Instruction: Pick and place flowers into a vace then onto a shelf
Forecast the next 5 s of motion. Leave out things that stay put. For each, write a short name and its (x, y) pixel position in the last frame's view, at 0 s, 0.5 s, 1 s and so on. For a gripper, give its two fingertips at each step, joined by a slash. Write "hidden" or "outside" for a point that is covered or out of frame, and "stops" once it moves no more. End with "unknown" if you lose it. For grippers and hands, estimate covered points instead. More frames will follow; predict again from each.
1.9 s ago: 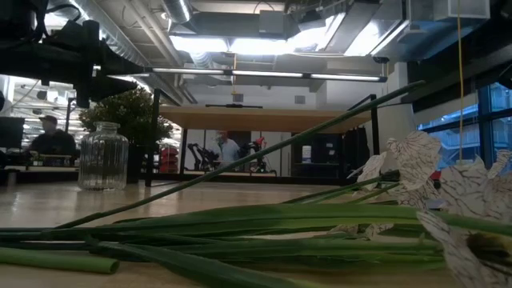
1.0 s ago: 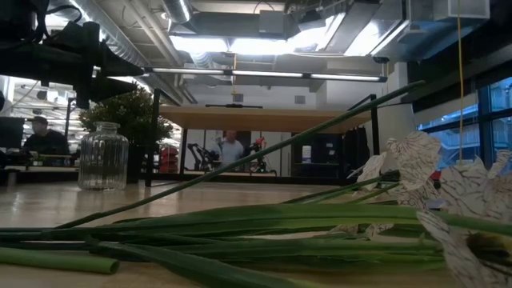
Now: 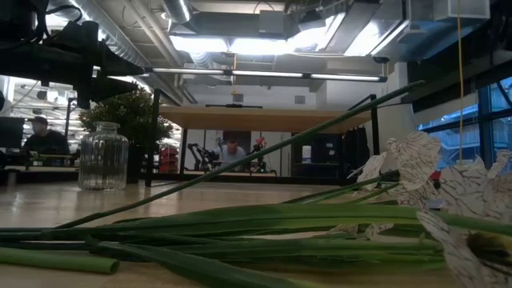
small glass vase with red flowers: hidden hidden hidden hidden hidden hidden hidden hidden (459, 5) (457, 43) (348, 22)
robot's right gripper: outside outside outside outside outside outside outside outside outside (452, 5)/(452, 19) outside/(349, 1)

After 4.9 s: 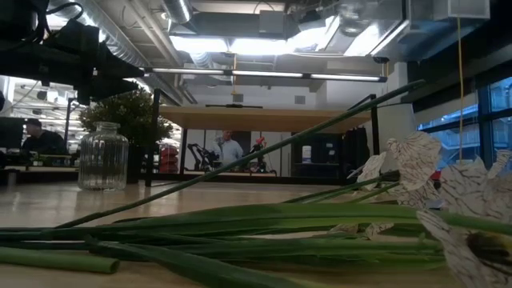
small glass vase with red flowers: (354, 14) (322, 54) (319, 73) stops
robot's right gripper: outside (316, 40)/(321, 46) (308, 75)/(314, 77) (306, 78)/(313, 80) (305, 87)/(312, 89) (306, 88)/(315, 92) (304, 87)/(314, 91) (302, 89)/(321, 95) (310, 86)/(330, 94) (320, 71)/(340, 83) (335, 13)/(347, 35)

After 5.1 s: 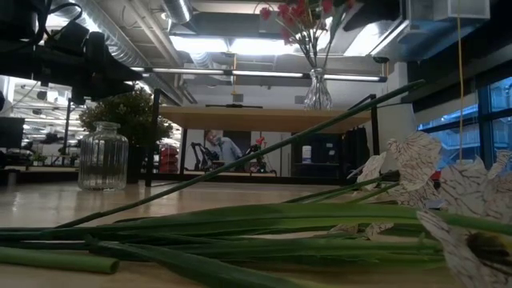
white flower bunch with long leaves: (320, 222) (320, 222) (320, 222) (320, 222) (320, 222) (320, 221) (319, 219) (318, 218) (312, 215) (266, 165) (100, 11)
robot's left gripper: (135, 87)/(142, 78) (142, 76)/(144, 63) (172, 38)/(167, 25) (209, 29)/outside (201, 107)/(150, 65) (177, 177)/(125, 166) (161, 190)/(103, 186) (141, 243)/(92, 260) (125, 252)/(102, 261) (125, 209)/(123, 209) outside
robot's right gripper: (332, 7)/(343, 31) (323, 7)/(325, 42) (332, 22)/(333, 55) (362, 50)/(357, 84) (363, 52)/(357, 84) (363, 53)/(357, 85) (363, 53)/(357, 85) (363, 53)/(357, 85) (364, 54)/(357, 85) (371, 65)/(363, 92) (369, 64)/(362, 92)

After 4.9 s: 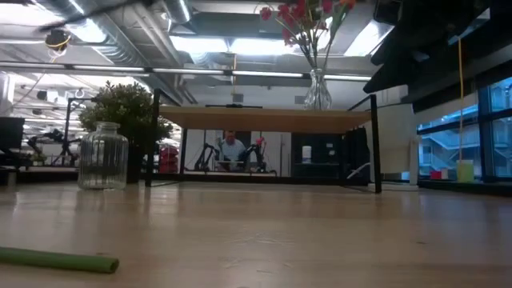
white flower bunch with long leaves: (100, 11) hidden hidden (149, 28) (152, 39) (156, 51) (155, 58) (151, 63) (144, 65) (138, 68) (143, 74)
robot's left gripper: outside outside (153, 4)/(153, 4) (147, 38)/(147, 38) (144, 61)/(144, 61) (142, 80)/(142, 80) (140, 89)/(140, 88) (139, 91)/(141, 88) (139, 92)/(141, 86) (139, 97)/(138, 91) (131, 105)/(130, 100)
robot's right gripper: (370, 64)/(363, 92) (362, 63)/(358, 89) (353, 62)/(353, 86) (352, 63)/(353, 86) (350, 64)/(353, 86) (350, 64)/(353, 86) (350, 64)/(353, 86) (350, 64)/(353, 86) (352, 67)/(354, 89) stops

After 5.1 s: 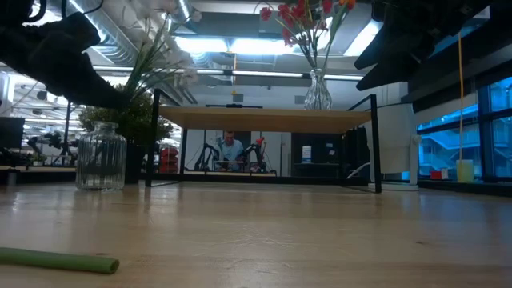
red flower with thick green stem: (58, 260) (58, 260) (58, 260) (58, 260) (58, 260) (58, 260) (57, 261) hidden (100, 24) (100, 20) (135, 3)
robot's left gripper: (128, 108)/(127, 103) (111, 98)/(107, 93) (60, 96)/(35, 78) outside outside outside outside outside outside (100, 23)/(100, 23) outside
robot's right gripper: (353, 68)/(355, 89) (353, 68)/(355, 89) (353, 68)/(355, 89) (353, 69)/(355, 89) (354, 69)/(355, 89) (354, 69)/(355, 89) (355, 71)/(355, 90) (355, 71)/(355, 90) (355, 71)/(355, 90) (348, 65)/(353, 87) (333, 37)/(342, 72)

